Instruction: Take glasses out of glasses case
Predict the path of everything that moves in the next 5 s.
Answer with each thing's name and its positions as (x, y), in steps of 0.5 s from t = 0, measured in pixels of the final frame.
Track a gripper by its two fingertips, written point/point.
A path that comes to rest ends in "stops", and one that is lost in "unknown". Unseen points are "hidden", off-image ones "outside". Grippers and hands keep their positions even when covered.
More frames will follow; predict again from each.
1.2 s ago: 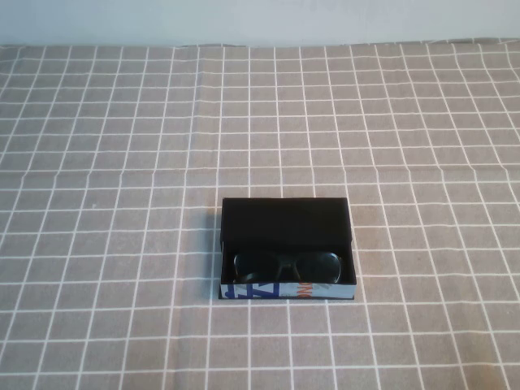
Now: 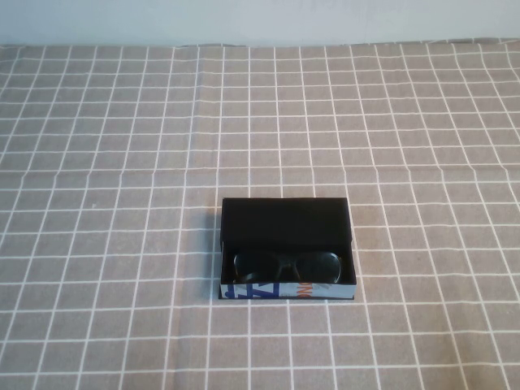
black-framed glasses: (287, 268) (287, 268) (287, 268) (287, 268) (287, 268) (288, 271) (289, 277) (289, 277) (291, 238) (326, 179) (478, 182)
robot's right gripper: outside outside outside outside (404, 150)/(404, 150) (357, 200)/(357, 200) (290, 267)/(289, 248) (285, 279)/(286, 257) (286, 279)/(289, 264) (300, 170)/(303, 166) (482, 177)/(488, 176)

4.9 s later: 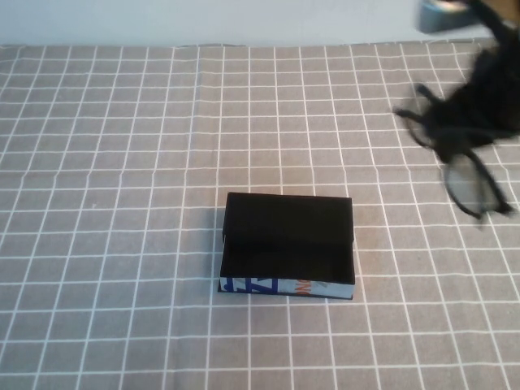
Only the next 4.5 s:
black-framed glasses: (454, 154) (482, 252) (460, 277) (448, 273) stops
robot's right gripper: (445, 150)/(451, 149) (491, 252)/(497, 252) (448, 267)/(458, 268) (461, 194)/(484, 195) outside outside outside outside outside unknown

